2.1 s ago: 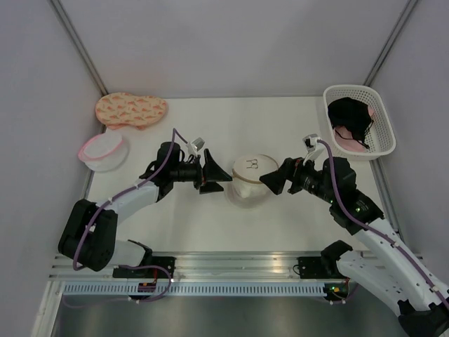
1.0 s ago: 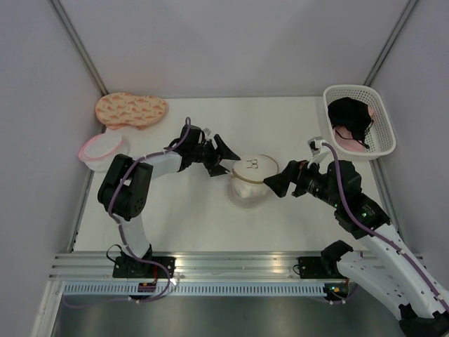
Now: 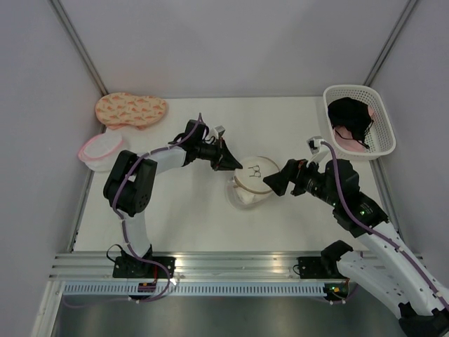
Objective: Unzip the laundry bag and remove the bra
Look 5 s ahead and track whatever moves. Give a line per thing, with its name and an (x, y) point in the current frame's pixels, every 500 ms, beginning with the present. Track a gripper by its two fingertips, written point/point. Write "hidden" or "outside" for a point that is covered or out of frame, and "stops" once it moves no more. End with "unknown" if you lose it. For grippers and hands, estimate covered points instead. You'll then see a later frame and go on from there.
round white mesh laundry bag with beige zipper: (253, 183) (235, 177) (209, 166) (208, 177) (208, 178) (207, 179) (209, 180) (211, 180) (225, 174) (238, 175) (249, 176)
robot's left gripper: (242, 168)/(242, 168) (226, 172)/(226, 172) (195, 156)/(195, 156) (193, 172)/(193, 172) (194, 173)/(194, 173) (195, 176)/(195, 176) (196, 177)/(196, 177) (199, 179)/(199, 179) (216, 173)/(216, 173) (216, 163)/(230, 157) (217, 193)/(231, 181)
robot's right gripper: (264, 178)/(282, 174) (258, 174)/(279, 173) (237, 179)/(263, 173) (216, 190)/(228, 186) (208, 199)/(223, 192) (214, 191)/(224, 186) (211, 195)/(211, 195) (230, 196)/(230, 196) (259, 176)/(259, 176) (275, 173)/(275, 173) (240, 203)/(240, 203)

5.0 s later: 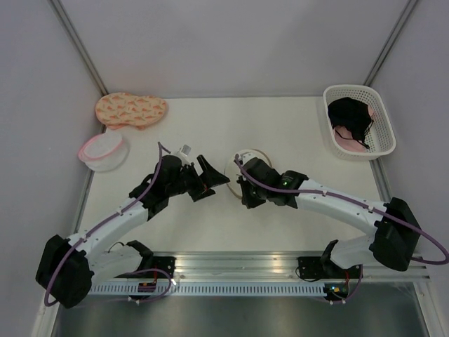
round white mesh laundry bag with beige zipper: (249, 176) (246, 178) (243, 178) (231, 176) (241, 163) (239, 164) (236, 176) (234, 177) (230, 174) (239, 168) (233, 174)
robot's left gripper: (215, 190)/(228, 179) (226, 190)/(234, 181) (228, 180)/(228, 180) (214, 172)/(214, 172) (216, 161)/(224, 157) (197, 171)/(210, 162) (213, 188)/(225, 175) (224, 180)/(224, 180) (216, 174)/(216, 174) (215, 165)/(226, 160) (196, 179)/(210, 170)
robot's right gripper: (244, 201)/(244, 201) (232, 198)/(232, 198) (232, 197)/(232, 197) (252, 189)/(252, 189) (269, 166)/(269, 166) (254, 182)/(254, 182) (226, 192)/(226, 192) (227, 193)/(227, 193) (249, 192)/(249, 192) (266, 176)/(266, 176) (251, 189)/(251, 189)

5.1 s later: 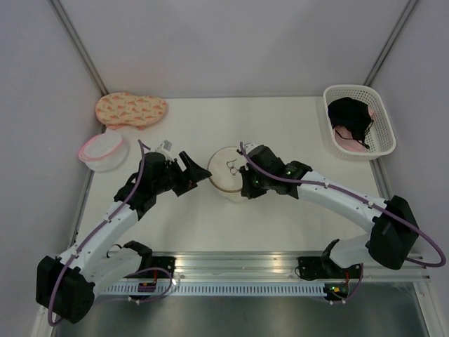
round white mesh laundry bag with beige zipper: (232, 175) (230, 191) (231, 192) (229, 187) (231, 181) (235, 181) stops
robot's left gripper: (197, 183)/(210, 173) (209, 192)/(220, 181) (219, 183)/(219, 183) (213, 179)/(213, 179) (207, 181)/(217, 171) (192, 181)/(204, 169) (184, 186)/(196, 174) (183, 192)/(195, 179) (183, 192)/(195, 180) (183, 192)/(195, 180) (191, 180)/(204, 168)
robot's right gripper: (243, 193)/(243, 193) (217, 204)/(217, 204) (221, 201)/(221, 201) (242, 202)/(242, 202) (255, 184)/(255, 184) (252, 187)/(272, 177) (233, 185)/(252, 173) (230, 184)/(241, 177) (234, 193)/(234, 193) (240, 189)/(240, 189) (252, 190)/(252, 190)

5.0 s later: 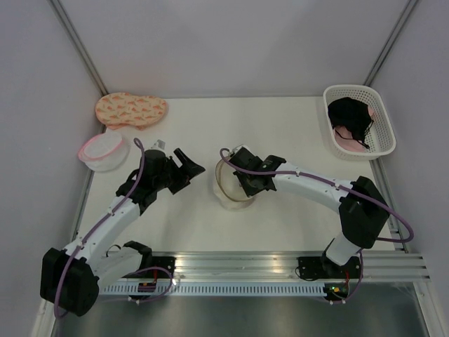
round white mesh laundry bag with beige zipper: (235, 182) (236, 183) (236, 183) (238, 183) (241, 185) (245, 188) (247, 191) (253, 194) (249, 194) (246, 191) (242, 184)
white bra: hidden hidden hidden hidden hidden hidden (243, 188) (238, 193) (236, 197) (235, 198) (234, 194)
robot's left gripper: (190, 181)/(203, 169) (197, 169)/(210, 159) (214, 171)/(224, 167) (225, 170)/(225, 170) (228, 173)/(228, 173) (234, 174)/(234, 174) (232, 176)/(232, 176) (222, 185)/(222, 185) (217, 196)/(217, 196) stops
robot's right gripper: (251, 190)/(251, 190) (255, 189)/(255, 189) (256, 189)/(256, 189) (254, 184)/(259, 182) (229, 173)/(241, 168) (230, 178)/(239, 174) (249, 175)/(249, 175) (264, 168)/(290, 162) (236, 195)/(259, 185) (224, 207)/(242, 196) (232, 189)/(232, 189)

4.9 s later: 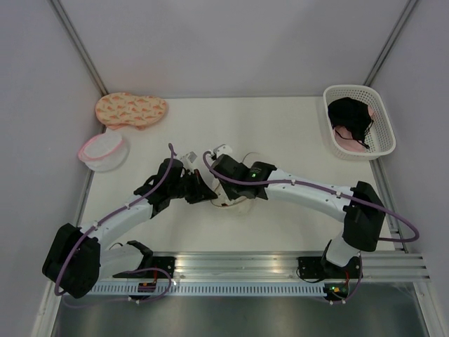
round white mesh laundry bag with beige zipper: (243, 185) (233, 170) (238, 191) (250, 197) (248, 195) (246, 197) (243, 198) (243, 198) (242, 199) (240, 200) (239, 200)
white bra: (234, 196) (233, 176) (227, 193) (234, 182) (275, 122) (322, 129) (362, 135) (365, 132) stops
red bra: (227, 201) (231, 190) hidden hidden (228, 197) (226, 199) (224, 200) (224, 200) (223, 202) (223, 204) (222, 206)
robot's left gripper: (217, 196)/(217, 196) (218, 193)/(218, 193) (218, 192)/(218, 192) (217, 192)/(217, 192) (216, 193)/(216, 193) (212, 196)/(212, 196) (210, 197)/(210, 197) (210, 196)/(210, 196) (207, 201)/(207, 201) (205, 203)/(205, 203) (204, 208)/(204, 208)
robot's right gripper: (232, 189)/(232, 189) (237, 169)/(237, 169) (233, 192)/(233, 192) (232, 181)/(232, 181) (296, 114)/(296, 114) (366, 119)/(366, 119) (353, 111)/(370, 126) (266, 119)/(290, 119) (230, 196)/(248, 188) (209, 206)/(224, 199) (214, 205)/(224, 200)

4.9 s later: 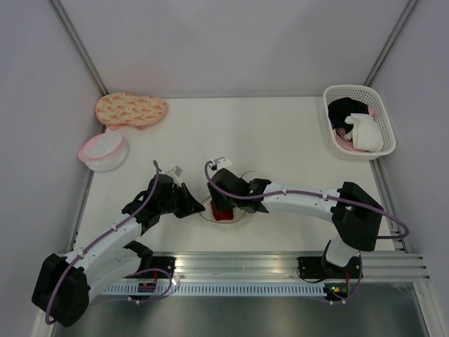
round white mesh laundry bag with beige zipper: (239, 200) (239, 201) (239, 202) (240, 205) (241, 206) (241, 206) (241, 206) (241, 206) (240, 207) (239, 207) (232, 207)
red bra: (222, 206) (221, 209) (217, 210) (216, 190) (263, 137) (351, 84) (412, 69) (366, 99) (352, 109) (358, 105) (358, 105)
robot's left gripper: (204, 208)/(204, 208) (204, 207)/(204, 207) (204, 207)/(204, 207) (204, 207)/(204, 207) (204, 208)/(204, 208) (205, 208)/(205, 208) (206, 206)/(206, 206) (205, 207)/(205, 207) (204, 208)/(204, 208) (203, 210)/(203, 210) (196, 203)/(196, 203)
robot's right gripper: (214, 204)/(225, 199) (208, 216)/(216, 212) (213, 213)/(213, 213) (196, 208)/(196, 208) (259, 113)/(259, 113) (352, 64)/(352, 64) (397, 41)/(397, 41) (365, 69)/(365, 69) (354, 93)/(354, 93) (319, 90)/(341, 101) (270, 166)/(292, 171)

